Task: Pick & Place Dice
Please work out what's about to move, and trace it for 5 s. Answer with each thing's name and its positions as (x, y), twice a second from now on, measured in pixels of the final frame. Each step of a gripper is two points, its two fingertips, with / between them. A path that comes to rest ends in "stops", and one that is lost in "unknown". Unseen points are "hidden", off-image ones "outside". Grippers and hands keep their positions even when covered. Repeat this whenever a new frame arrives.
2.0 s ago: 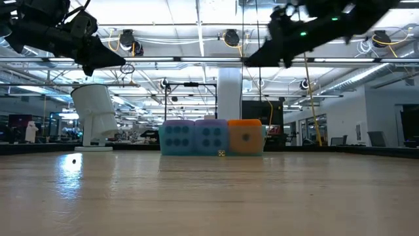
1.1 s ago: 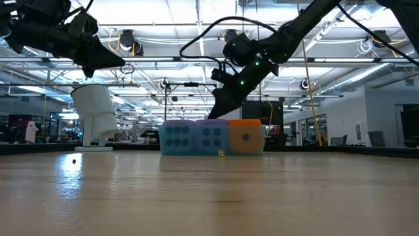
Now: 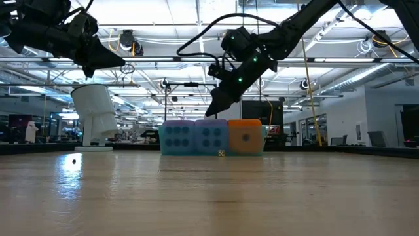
robot's left gripper: (125, 63)/(125, 62) (125, 63)/(125, 62) (126, 72)/(126, 71) (164, 75)/(164, 74) (202, 76)/(202, 76) (215, 92)/(216, 91) (209, 92)/(209, 92) (157, 67)/(157, 67) (146, 70)/(146, 69) stops
robot's right gripper: (206, 113)/(212, 109) (208, 112)/(210, 111) (206, 116)/(212, 111) (204, 108)/(208, 103) (206, 98)/(208, 98) (207, 100)/(209, 101) (207, 94)/(210, 96) (228, 61)/(228, 68) (226, 86)/(226, 86) (206, 122)/(206, 122) (210, 127)/(210, 127)

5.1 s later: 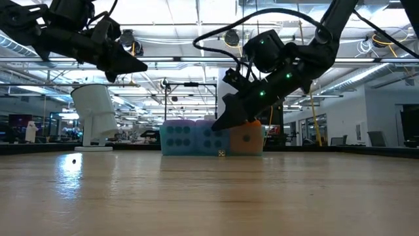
robot's left gripper: (147, 68)/(147, 67) (147, 68)/(147, 67) (146, 70)/(146, 69) (146, 70)/(146, 69) (146, 71)/(146, 70) (145, 73)/(145, 72) (145, 73)/(145, 72) (148, 66)/(148, 65) (154, 73)/(154, 72) (192, 82)/(193, 81) (212, 93)/(212, 93)
robot's right gripper: (210, 127)/(210, 127) (213, 135)/(214, 135) (216, 143)/(221, 141) (221, 147)/(226, 144) (219, 154)/(225, 153) (216, 158)/(221, 156) (212, 155)/(213, 154) (211, 77)/(212, 78) (205, 94)/(207, 94) (204, 97)/(208, 94) (204, 102)/(207, 99)

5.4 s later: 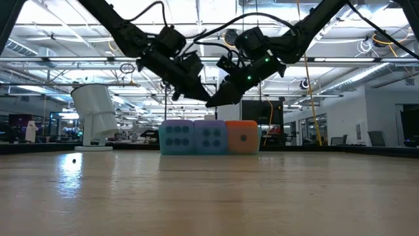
large purple die: (177, 137) (177, 137) (177, 137) (177, 137) (174, 137) (170, 137) stops
robot's left gripper: (211, 100)/(211, 100) (174, 83)/(174, 83) (141, 128)/(141, 128) (148, 144)/(148, 144) (159, 150)/(159, 150) (153, 151)/(153, 151) (137, 124)/(137, 124) (122, 56)/(122, 55) (106, 48)/(106, 48) (97, 50)/(97, 50) (98, 65)/(98, 65)
robot's right gripper: (205, 103)/(208, 100) (223, 74)/(224, 78) (257, 112)/(257, 112) (265, 133)/(265, 133) (255, 144)/(255, 144) (254, 146)/(254, 146) (261, 115)/(261, 115) (288, 48)/(288, 48) (308, 69)/(308, 69) (312, 70)/(312, 70) (311, 76)/(311, 76)

